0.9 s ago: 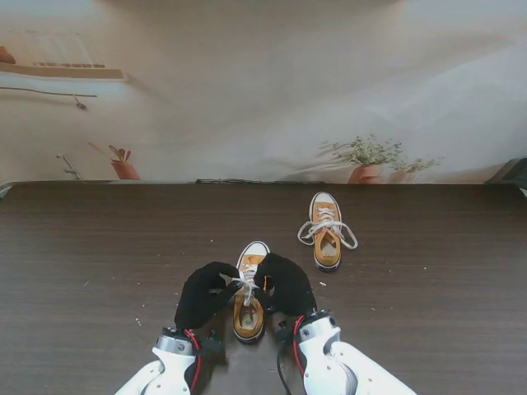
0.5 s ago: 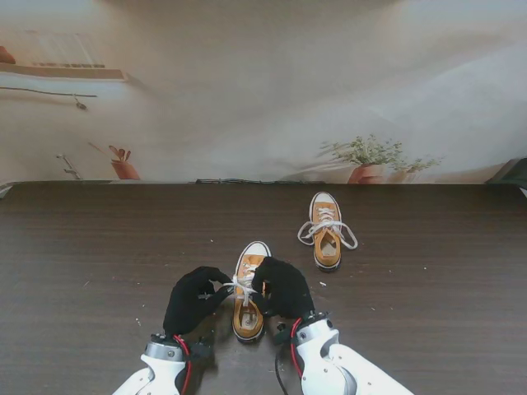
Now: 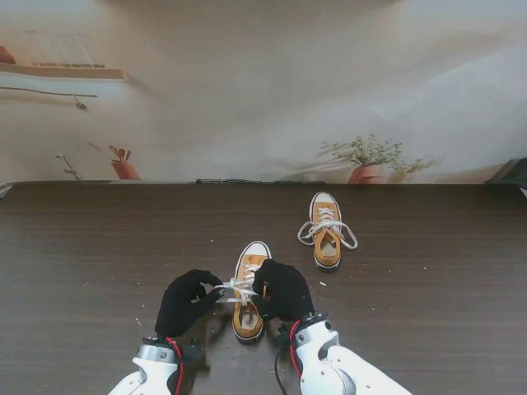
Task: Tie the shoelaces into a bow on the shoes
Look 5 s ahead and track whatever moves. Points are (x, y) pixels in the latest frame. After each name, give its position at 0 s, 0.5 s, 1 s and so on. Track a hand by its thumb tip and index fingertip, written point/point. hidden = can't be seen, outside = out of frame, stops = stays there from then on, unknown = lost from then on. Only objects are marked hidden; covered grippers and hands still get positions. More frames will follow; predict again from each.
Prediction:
orange canvas sneaker: (251, 291) (251, 291) (251, 291) (251, 291) (251, 291) (251, 291) (251, 291) (251, 291) (251, 291) (251, 291) (257, 277)
white shoelace: (243, 287) (242, 287) (244, 287) (246, 287) (247, 287) (250, 290) (250, 292) (250, 292) (250, 292) (252, 292) (259, 277)
left hand: (223, 290)/(222, 284) (212, 287)/(212, 281) (205, 285)/(204, 278) (197, 286)/(196, 279) (189, 288)/(189, 281) (186, 284)/(177, 260) (206, 297)/(198, 262) (245, 320)/(242, 278) (251, 317)/(253, 276) (252, 310)/(261, 274) (256, 292)/(266, 262)
right hand: (253, 298)/(255, 289) (266, 295)/(267, 287) (280, 293)/(282, 285) (294, 291)/(296, 283) (301, 291)/(303, 283) (307, 283)/(306, 267) (303, 288)/(311, 257) (299, 289)/(306, 258) (300, 290)/(308, 260) (296, 293)/(303, 264) (295, 293)/(301, 266)

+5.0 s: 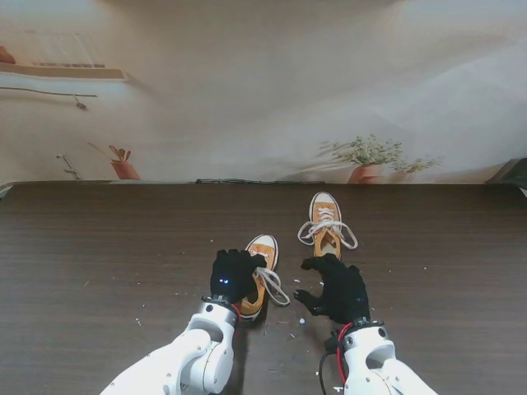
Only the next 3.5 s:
orange canvas sneaker: (257, 277) (255, 240) (254, 228) (256, 232) stops
white shoelace: (259, 277) (256, 240) (255, 227) (255, 229) stops
left hand: (256, 292)/(266, 262) (255, 254)/(264, 224) (255, 240)/(261, 211) (257, 240)/(256, 214) (249, 239)/(245, 209) (215, 286)/(213, 248) (205, 307)/(203, 267) (208, 310)/(206, 274)

